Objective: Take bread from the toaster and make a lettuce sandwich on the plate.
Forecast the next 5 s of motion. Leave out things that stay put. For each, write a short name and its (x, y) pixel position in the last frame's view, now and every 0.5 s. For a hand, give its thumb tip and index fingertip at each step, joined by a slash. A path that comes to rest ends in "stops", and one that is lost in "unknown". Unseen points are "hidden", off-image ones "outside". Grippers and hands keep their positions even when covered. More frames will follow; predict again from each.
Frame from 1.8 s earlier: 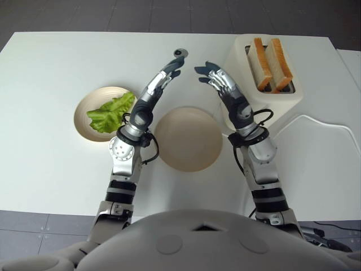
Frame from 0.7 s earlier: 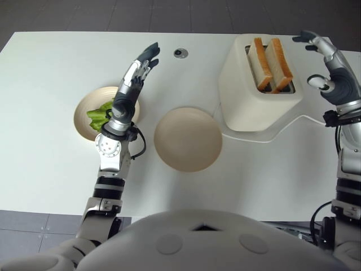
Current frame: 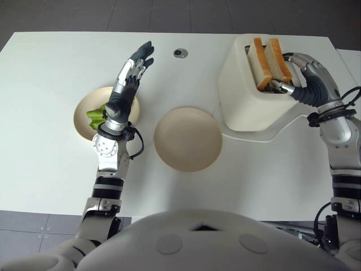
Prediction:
slice of bread: (277, 66) (274, 61) (272, 56) (271, 53) (274, 50) (271, 53) (247, 80) (223, 106) (202, 129) (193, 134) (189, 137)
green lettuce leaf: (111, 113) (111, 113) (111, 113) (111, 113) (111, 113) (111, 114) (111, 114) (111, 115) (111, 116) (113, 109) (134, 106)
left robot hand: (109, 106)/(150, 42) (118, 102)/(140, 40) (127, 97)/(130, 39) (133, 95)/(124, 38) (133, 96)/(125, 39) (132, 98)/(125, 43) (129, 108)/(122, 65) (126, 118)/(119, 86) (120, 124)/(115, 104) (120, 113)/(122, 99) (141, 109)/(145, 97)
right robot hand: (272, 83)/(284, 56) (292, 73)/(303, 42) (312, 62)/(321, 27) (314, 58)/(324, 23) (290, 63)/(303, 34) (266, 70)/(282, 47) (245, 88)/(260, 67) (225, 106)/(239, 87) (206, 122)/(217, 106) (210, 126)/(201, 112) (217, 119)/(198, 80)

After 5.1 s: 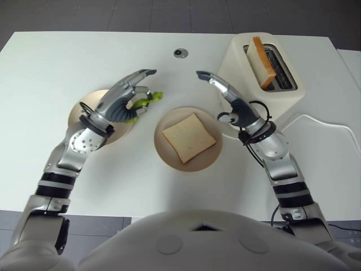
slice of bread: (261, 63) (261, 63) (261, 63) (260, 63) (260, 63) (273, 51) (276, 50) (214, 107) (193, 132) stops
green lettuce leaf: (139, 106) (184, 123) (197, 136) (194, 134) (192, 133) stops
left robot hand: (146, 109)/(150, 97) (184, 132)/(191, 120) (204, 145)/(212, 127) (199, 147)/(212, 117) (197, 148)/(211, 113) (192, 139)/(204, 103) (162, 110)/(175, 60) (103, 106)/(148, 34) (111, 155)/(187, 99) (170, 171)/(206, 135) (174, 167)/(205, 130)
right robot hand: (219, 117)/(197, 72) (249, 118)/(201, 61) (273, 102)/(230, 39) (260, 88)/(261, 40) (259, 76)/(272, 51) (285, 48)/(295, 37) (304, 36)/(314, 28) (228, 87)/(224, 78) (195, 113)/(192, 105) (195, 115)/(193, 108) (226, 87)/(200, 104)

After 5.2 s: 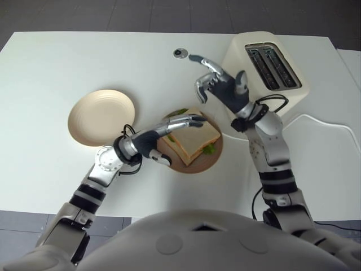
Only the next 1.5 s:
slice of bread: (190, 140) (189, 140) (183, 122) (176, 105)
slice of bread: (192, 132) (191, 132) (184, 113) (177, 94)
green lettuce leaf: (189, 133) (188, 132) (182, 114) (176, 96)
beige plate: (189, 141) (188, 141) (183, 122) (177, 103)
left robot hand: (170, 164)/(202, 124) (155, 212)/(169, 208) (141, 168)/(165, 141) (126, 124)/(161, 73)
right robot hand: (242, 73)/(203, 102) (235, 212)/(219, 207) (239, 166)/(211, 139) (242, 119)/(203, 72)

